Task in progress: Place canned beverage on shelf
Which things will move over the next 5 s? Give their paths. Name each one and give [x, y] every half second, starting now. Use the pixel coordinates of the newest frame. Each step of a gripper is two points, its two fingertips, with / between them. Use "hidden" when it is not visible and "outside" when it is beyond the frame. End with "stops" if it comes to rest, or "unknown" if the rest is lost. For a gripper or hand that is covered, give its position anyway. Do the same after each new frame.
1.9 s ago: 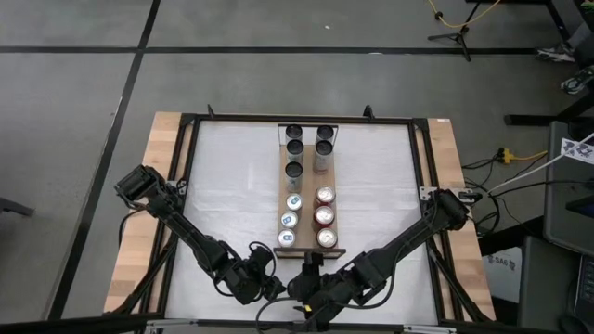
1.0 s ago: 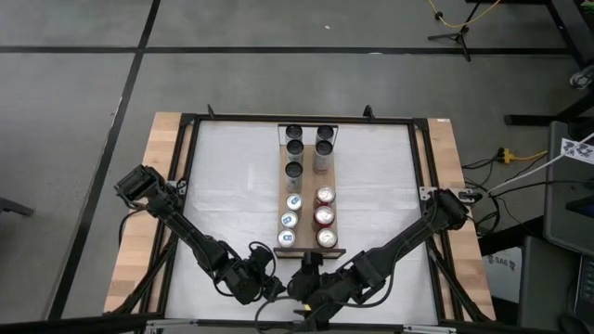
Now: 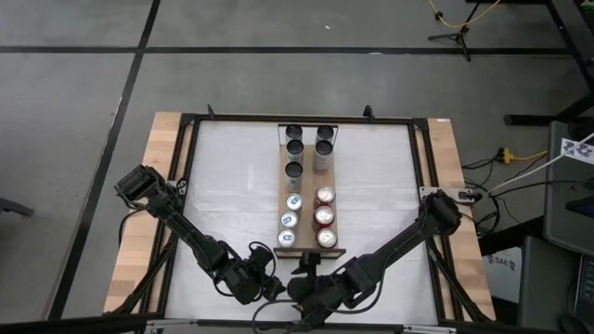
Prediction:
silver can with black top: hidden hidden hidden hidden hidden [324, 268] [333, 211] [334, 163] [329, 161] [328, 171] [326, 176]
robot's left gripper: [274, 280]/[286, 289] [274, 280]/[286, 289] [275, 280]/[286, 289] [273, 280]/[283, 291] [270, 273]/[275, 289] [260, 238]/[259, 256] [252, 190]/[251, 208] [248, 161]/[251, 178] [248, 156]/[252, 172] stops
robot's right gripper: [292, 303]/[292, 273] [291, 302]/[292, 273] [292, 299]/[292, 281] [295, 304]/[294, 284] [305, 303]/[303, 280] [322, 277]/[321, 254] [333, 206]/[336, 185] [332, 167]/[335, 148] [328, 165]/[330, 147] [325, 174]/[326, 158] [323, 177]/[325, 162]

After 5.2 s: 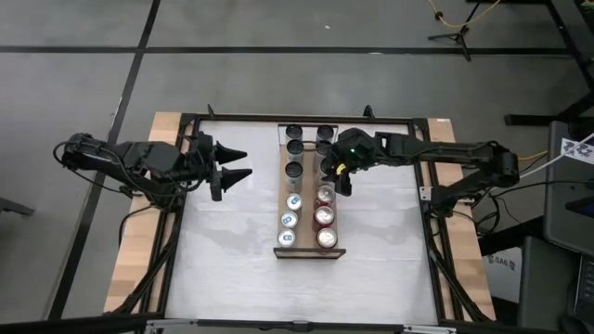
robot's left gripper: [248, 154]/[252, 170] [248, 154]/[252, 170] [248, 155]/[252, 171] [248, 155]/[252, 171] [247, 154]/[252, 171] [216, 133]/[218, 152] [187, 127]/[192, 142] [188, 135]/[190, 138] [189, 141]/[189, 141] [186, 141]/[186, 141] [214, 159]/[214, 159]
robot's right gripper: [322, 178]/[324, 163] [319, 181]/[320, 166] [318, 183]/[319, 166] [317, 183]/[319, 163] [315, 174]/[317, 154] [325, 164]/[327, 142] [331, 160]/[332, 142] [365, 142]/[365, 141] [377, 158]/[377, 155] [390, 165]/[390, 163] [382, 169]/[382, 166]

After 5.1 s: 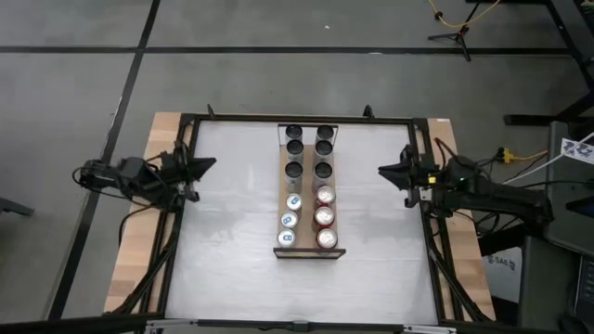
robot's left gripper: [216, 159]/[216, 159] [225, 162]/[225, 162] [236, 177]/[236, 177] stops
robot's right gripper: [379, 171]/[379, 169] [371, 178]/[371, 176] [370, 179]/[370, 177] [367, 188]/[367, 186] [367, 189]/[367, 187] [368, 190]/[368, 188] [373, 187]/[373, 184] stops

